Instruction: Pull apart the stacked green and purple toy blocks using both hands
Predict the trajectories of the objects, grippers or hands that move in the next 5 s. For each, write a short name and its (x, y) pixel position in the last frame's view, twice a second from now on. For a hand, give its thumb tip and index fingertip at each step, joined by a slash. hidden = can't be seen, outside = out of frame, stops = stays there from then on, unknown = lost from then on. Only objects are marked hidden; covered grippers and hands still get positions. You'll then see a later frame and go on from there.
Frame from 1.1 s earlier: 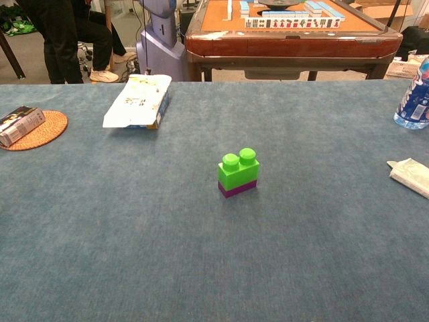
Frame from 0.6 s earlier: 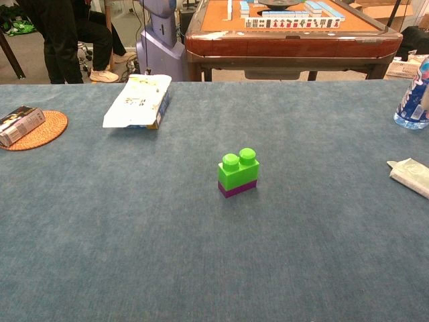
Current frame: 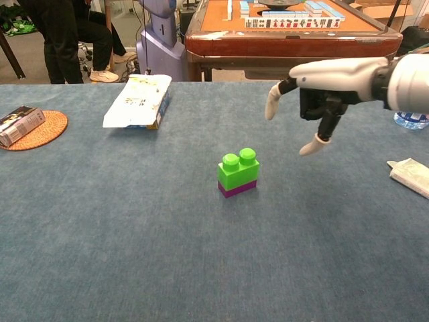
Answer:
green toy block: (239, 170) (239, 170) (238, 168) (233, 152) (224, 102) (207, 76) (194, 72) (193, 76) (189, 76) stops
purple toy block: (237, 182) (237, 182) (236, 180) (231, 164) (220, 117) (200, 94) (187, 92) (186, 95) (181, 95) stops
left robot hand: outside outside outside outside (55, 112)/(66, 51) (134, 98)/(137, 45) (159, 100)/(157, 54) (164, 104)/(160, 66) (171, 103)/(167, 68) (171, 101)/(164, 73) (172, 102)/(161, 78)
right robot hand: (302, 152)/(269, 117) (267, 169)/(240, 139) (252, 178)/(234, 155) (243, 162)/(235, 137) (234, 114)/(227, 84) (216, 88)/(212, 58) (202, 85)/(200, 55) (201, 88)/(199, 57) (197, 89)/(194, 59) stops

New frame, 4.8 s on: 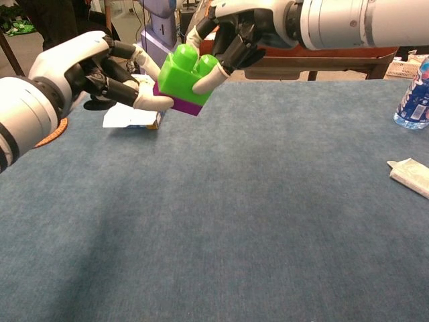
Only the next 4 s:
green toy block: (187, 76) (187, 77) (189, 71) (192, 68) (217, 64) (255, 117) (286, 110) (296, 109) (293, 110)
purple toy block: (180, 95) (176, 95) (178, 91) (176, 94) (166, 110) (178, 168) (228, 162) (248, 160) (248, 160)
left robot hand: (171, 103)/(162, 78) (174, 102)/(160, 78) (175, 97)/(159, 73) (172, 101)/(156, 78) (163, 119)/(147, 95) (170, 147)/(169, 107) (107, 119)/(106, 84) outside outside
right robot hand: (195, 89)/(193, 58) (196, 92)/(191, 59) (198, 85)/(194, 52) (200, 83)/(196, 50) (225, 78)/(219, 44) (265, 125)/(253, 100) (313, 123)/(284, 69) outside outside

